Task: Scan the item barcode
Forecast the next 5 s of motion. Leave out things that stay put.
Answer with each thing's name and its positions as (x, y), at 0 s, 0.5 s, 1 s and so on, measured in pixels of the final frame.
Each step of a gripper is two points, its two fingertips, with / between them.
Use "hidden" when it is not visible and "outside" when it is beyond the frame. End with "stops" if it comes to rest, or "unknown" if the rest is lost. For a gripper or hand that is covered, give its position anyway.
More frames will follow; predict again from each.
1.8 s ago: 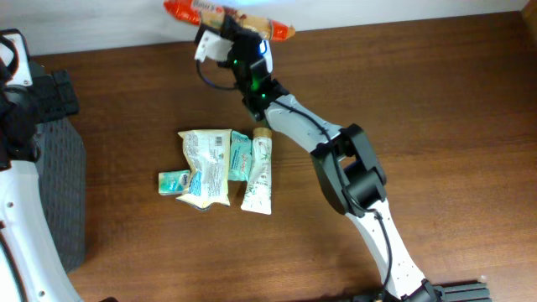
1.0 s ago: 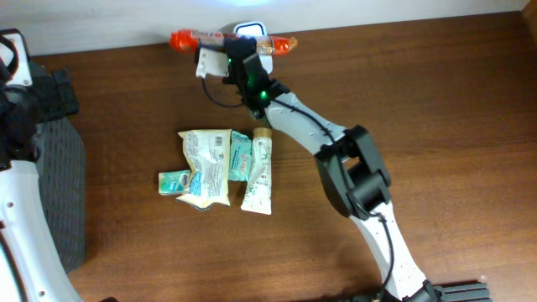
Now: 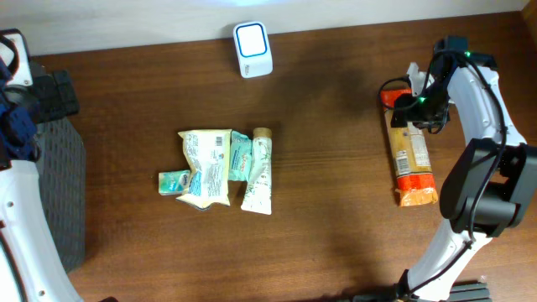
white tube with gold cap: (259, 171) (259, 171) (271, 171) (282, 170) (282, 170) (293, 169) (304, 169) (304, 164) (294, 142) (278, 120) hidden
right gripper: (392, 123)/(417, 122) (295, 147)/(314, 149) (279, 151)/(289, 156) (290, 148)/(294, 155) (269, 154)/(278, 156) (276, 148)/(291, 147) (296, 150)/(308, 152) (305, 162)/(307, 167) (294, 143)/(297, 149) (276, 85)/(282, 88) (272, 27)/(281, 28)

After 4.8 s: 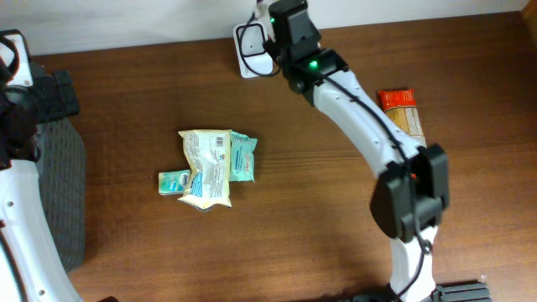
white tube with gold cap: hidden hidden (278, 34) (320, 86) (373, 156) stops
teal wipes packet: (242, 157) (242, 157) (242, 157) (242, 157) (242, 157) (242, 157) (243, 158) (261, 158) (290, 155) (295, 156) (294, 156)
right gripper: (273, 25)/(282, 25) (271, 29)/(280, 31) (273, 33)/(282, 37) (309, 86)/(322, 88) (355, 149)/(381, 149) (289, 146)/(308, 146) (243, 161)/(254, 165) (252, 173)/(264, 176) (271, 182)/(284, 179) (275, 162)/(294, 155) (291, 140)/(304, 142)

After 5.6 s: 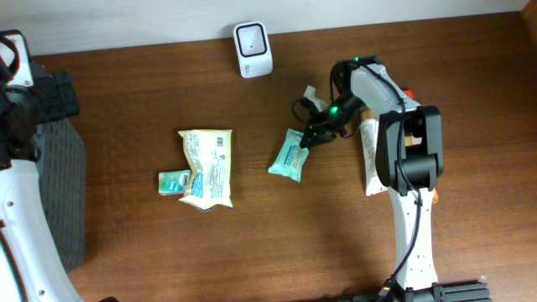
teal wipes packet: (290, 155) (291, 156) (302, 146) (335, 132) (329, 125) (324, 128) (301, 161) (297, 160) (294, 159) (293, 164) (283, 169)
right gripper: (301, 143)/(306, 147) (286, 153)/(299, 154) (290, 145)/(309, 143) (326, 128)/(343, 128) (319, 112)/(341, 113) (315, 117)/(332, 121) (286, 160)/(296, 162) (305, 160)/(318, 160) (319, 157)/(335, 156) (309, 144)/(330, 145) (294, 159)/(302, 163)

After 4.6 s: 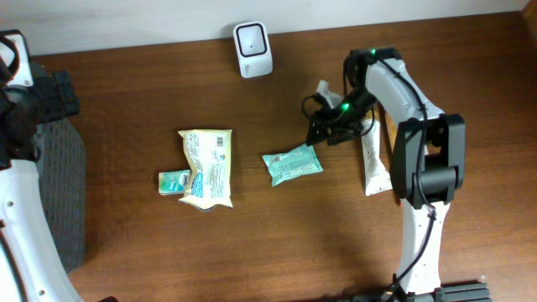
orange spaghetti pack: (408, 147) (408, 147) (408, 147) (408, 147) (408, 147) (408, 147) (408, 147) (408, 147) (413, 146) (426, 145) (440, 143)
white tube with gold cap: (374, 154) (374, 154) (374, 154) (374, 154) (374, 154) (374, 154) (374, 154) (374, 154) (381, 154) (398, 152) (415, 150)
teal wipes packet: (293, 164) (282, 168) (279, 138) (279, 107) hidden hidden (261, 24) (290, 62) (334, 122) (356, 138) (378, 154)
right gripper: (307, 142)/(329, 143) (292, 161)/(297, 166) (292, 131)/(296, 137) (281, 73)/(287, 76) (261, 29)/(271, 27) (259, 26)/(268, 23) (260, 25)/(269, 23) (287, 64)/(297, 65) (329, 112)/(344, 115) (349, 92)/(373, 98) (368, 72)/(403, 81)

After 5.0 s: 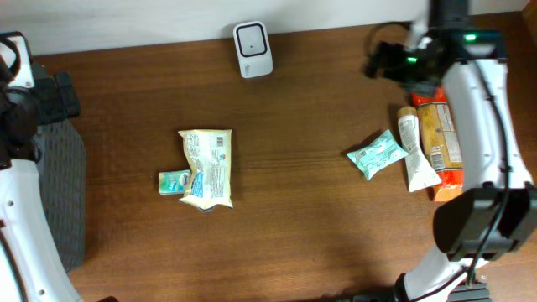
pale yellow snack bag: (206, 169) (206, 169) (216, 171) (217, 172) (228, 161) (240, 143) (233, 145) (231, 146) (230, 146) (225, 150) (243, 129)
small teal tissue pack: (175, 182) (175, 182) (175, 182) (174, 182) (174, 183) (174, 183) (174, 183) (174, 183) (174, 183) (170, 185) (164, 187)
right gripper: (368, 72)/(403, 81) (243, 159)/(264, 161) (248, 171)/(258, 176) (252, 178)/(260, 182) (259, 164)/(267, 168) (255, 138)/(282, 151) (254, 143)/(273, 153) (256, 143)/(269, 150) (244, 140)/(270, 152) (238, 141)/(260, 153) (266, 121)/(271, 130)

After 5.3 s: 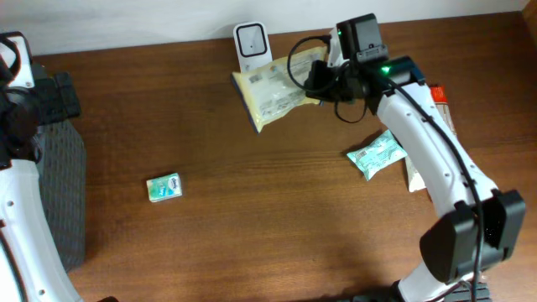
pale yellow snack bag: (279, 87) (275, 53) (270, 19) (268, 6) (266, 7) (265, 8) hidden hidden hidden hidden (410, 134)
right gripper: (305, 86)/(310, 96) (288, 53)/(295, 59) (270, 20)/(280, 22) (263, 7)/(273, 7) (263, 7)/(272, 9) (263, 7)/(271, 10) (268, 5)/(278, 8) (275, 3)/(286, 5) (281, 2)/(294, 2) (316, 29)/(341, 35) (351, 57)/(387, 69)

